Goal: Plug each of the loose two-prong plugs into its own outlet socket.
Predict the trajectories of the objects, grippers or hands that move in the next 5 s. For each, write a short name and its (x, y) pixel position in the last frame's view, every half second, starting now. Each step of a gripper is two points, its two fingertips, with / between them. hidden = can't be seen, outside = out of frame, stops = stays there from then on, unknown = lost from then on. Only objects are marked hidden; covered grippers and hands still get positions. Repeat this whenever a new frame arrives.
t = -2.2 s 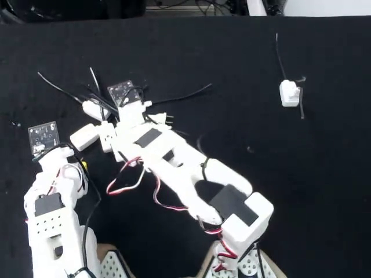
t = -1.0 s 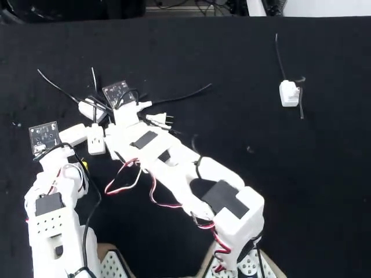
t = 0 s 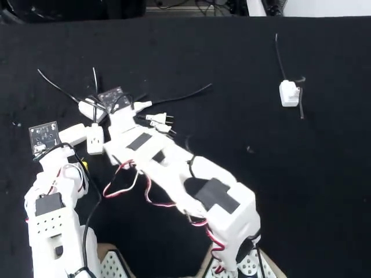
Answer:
right gripper: (115, 148)/(130, 140) (131, 149)/(146, 140) (159, 179)/(165, 165) (174, 201)/(177, 183) (172, 187)/(178, 169) (160, 161)/(170, 145) (146, 138)/(158, 125) (143, 137)/(155, 125) (143, 137)/(152, 126) (143, 137)/(152, 126) (144, 137)/(149, 129)

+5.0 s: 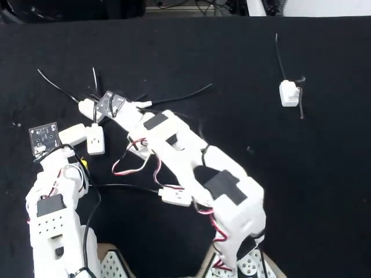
white two-prong plug with black cord: hidden hidden hidden (234, 180) (229, 184) (228, 186) (226, 189) (222, 196) (219, 200) (219, 200) (215, 199)
right gripper: (144, 137)/(149, 129) (152, 137)/(158, 129) (219, 163)/(225, 157) (228, 181)/(234, 174) (225, 180)/(232, 174) (224, 183)/(232, 177) (223, 186)/(232, 179) (216, 184)/(228, 176) (212, 180)/(222, 170) (225, 184)/(231, 174) (212, 195)/(221, 188)

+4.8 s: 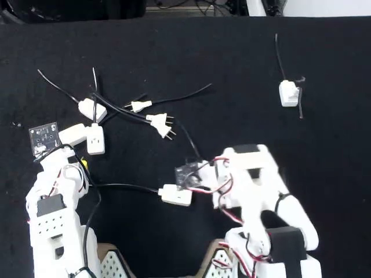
white two-prong plug with black cord: (219, 200) (208, 197) (199, 194) (199, 192) (203, 183) (206, 174) (207, 167) (205, 167) (205, 166) (211, 160) hidden
left gripper: (79, 159)/(83, 158) (79, 159)/(83, 158) (79, 159)/(83, 158) (79, 159)/(83, 158) (79, 159)/(83, 158) (79, 159)/(83, 158) (79, 159)/(83, 158) (79, 159)/(83, 158) (79, 159)/(83, 158) (79, 159)/(83, 158) (76, 144)/(84, 144)
right gripper: (216, 196)/(226, 189) (205, 192)/(214, 187) (195, 189)/(204, 186) (197, 189)/(205, 186) (201, 183)/(208, 178) (206, 177)/(211, 171) (208, 172)/(212, 164) (205, 171)/(209, 163) (205, 171)/(209, 163) (211, 164)/(215, 156) (182, 156)/(186, 148)

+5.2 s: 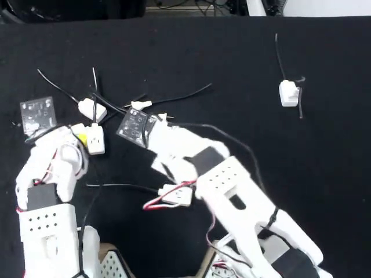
left gripper: (74, 134)/(84, 135) (101, 130)/(120, 134) (113, 137)/(134, 146) (110, 143)/(132, 153) (98, 141)/(119, 143) (98, 141)/(120, 143) (102, 142)/(125, 145) stops
right gripper: (159, 153)/(164, 146) (153, 153)/(158, 146) (147, 156)/(152, 148) (142, 158)/(147, 150) (142, 158)/(147, 150) (142, 158)/(147, 151) (142, 159)/(147, 152) (142, 159)/(147, 151) (140, 155)/(145, 147) (139, 151)/(144, 144) (139, 150)/(144, 143)

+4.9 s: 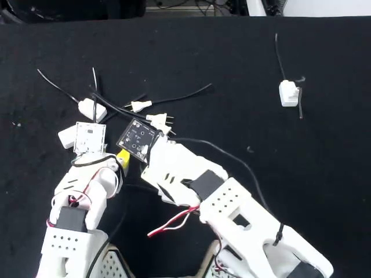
white two-prong plug with black cord: hidden hidden hidden hidden (141, 156) hidden hidden hidden hidden (166, 152) hidden
left gripper: (106, 144)/(129, 145) (97, 141)/(120, 137) (104, 142)/(127, 143) (107, 141)/(130, 141) (108, 141)/(131, 140) (108, 142)/(132, 141) (109, 143)/(132, 142) (110, 144)/(133, 144) (96, 144)/(120, 141) (87, 145)/(111, 140) (87, 145)/(111, 140)
right gripper: (139, 150)/(144, 142) (139, 151)/(145, 144) (140, 152)/(145, 144) (140, 154)/(145, 146) (140, 158)/(145, 150) (140, 160)/(145, 153) (140, 160)/(145, 153) (140, 160)/(145, 153) (150, 150)/(156, 142) (164, 157)/(170, 149) (170, 182)/(175, 173)

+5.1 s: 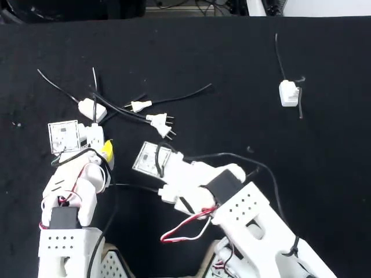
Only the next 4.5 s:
white outlet socket with black cord: (176, 195) hidden (174, 175) (173, 164) hidden (172, 162) (172, 157) (172, 152) stops
right gripper: (171, 188)/(175, 179) (177, 197)/(180, 189) (178, 178)/(182, 169) (180, 164)/(185, 156) (170, 182)/(174, 173) (179, 167)/(184, 158) (183, 159)/(191, 149) (186, 151)/(197, 140) (182, 142)/(195, 133) (178, 132)/(192, 126)

